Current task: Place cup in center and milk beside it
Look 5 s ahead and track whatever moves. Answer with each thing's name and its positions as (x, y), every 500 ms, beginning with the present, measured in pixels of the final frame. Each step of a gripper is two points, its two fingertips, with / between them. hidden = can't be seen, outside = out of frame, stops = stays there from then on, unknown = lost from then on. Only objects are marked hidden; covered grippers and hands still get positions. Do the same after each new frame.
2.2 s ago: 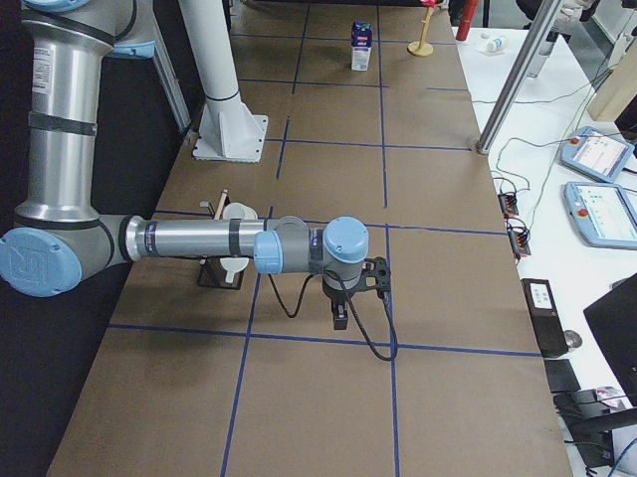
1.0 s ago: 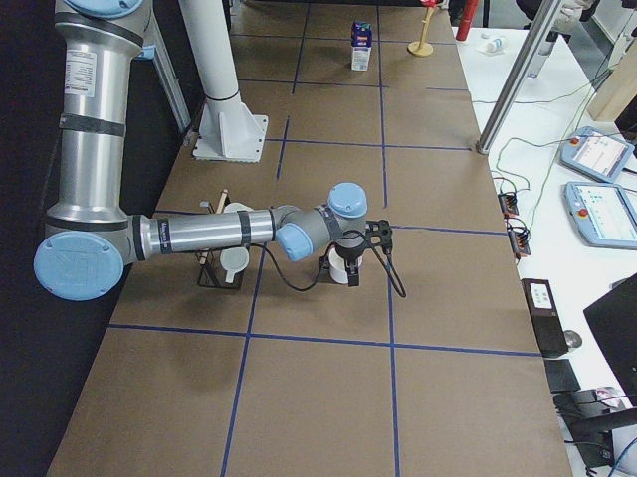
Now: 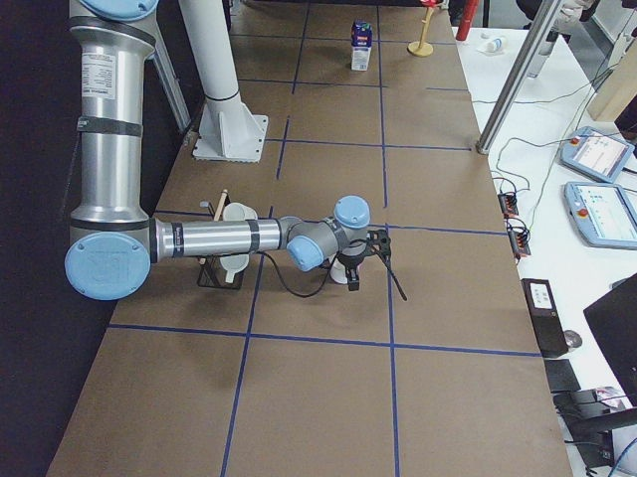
white cup with dark handle: (342, 266) (345, 259) (348, 249) (356, 201) (363, 159) (361, 152) (359, 146) stops
robot's left gripper: outside/(347, 1) outside/(347, 1) outside/(347, 1) outside/(347, 1) outside/(347, 1) outside/(347, 1) outside/(347, 1) outside/(347, 1) outside/(347, 1) outside outside
robot's right gripper: (348, 263)/(352, 287) (348, 269)/(350, 283) (350, 262)/(350, 264) (370, 206)/(370, 208) (365, 166)/(365, 167) (364, 150)/(364, 152) (362, 147)/(362, 148) (360, 148)/(360, 149) (363, 137)/(363, 146) (383, 123)/(384, 142) (396, 163)/(405, 185)

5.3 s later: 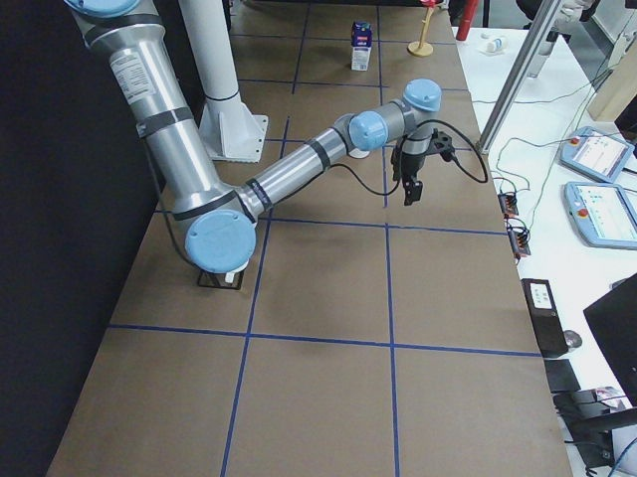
blue and white milk carton: (361, 46) (361, 46) (361, 46) (361, 46) (361, 46) (361, 46) (363, 54) (365, 73) (368, 91) (366, 99) (363, 107)
robot's left gripper: outside outside (369, 4)/(367, 12) (367, 17)/(367, 26) (365, 26)/(365, 36) (367, 30)/(366, 39) (369, 34)/(369, 38) (375, 41)/(375, 45) (374, 78)/(374, 83) (367, 94)/(367, 100) (367, 103)/(366, 109)
robot's right gripper: (392, 207)/(404, 232) (350, 279)/(361, 310) (343, 286)/(353, 318) (341, 289)/(350, 321) (340, 290)/(349, 322) stops

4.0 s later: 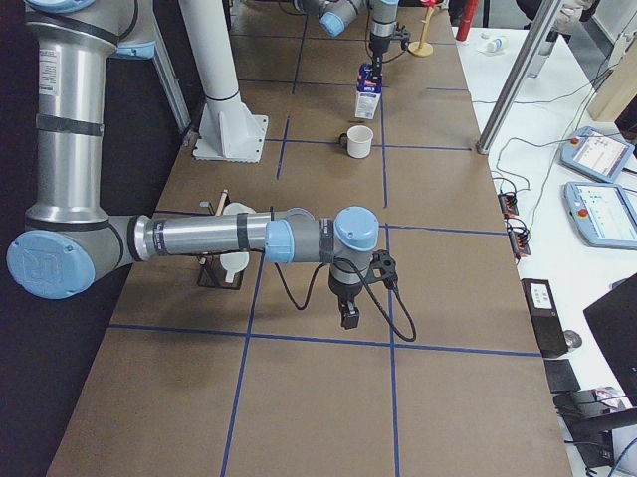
blue and white milk carton: (368, 91) (366, 99) (363, 107) (360, 115) stops
robot's left gripper: (374, 79)/(374, 84) (367, 95)/(367, 101) (367, 103)/(366, 110) (369, 99)/(368, 111) (375, 76)/(374, 90) (377, 27)/(371, 39) outside/(366, 6) outside/(351, 4) (348, 1)/(343, 9) (348, 0)/(344, 7) outside/(343, 4)
robot's right gripper: (337, 291)/(345, 323) (337, 291)/(346, 323) (336, 291)/(345, 323) (336, 291)/(345, 323) (336, 292)/(345, 324) (334, 294)/(342, 326) (325, 306)/(332, 340) (328, 301)/(335, 335) stops

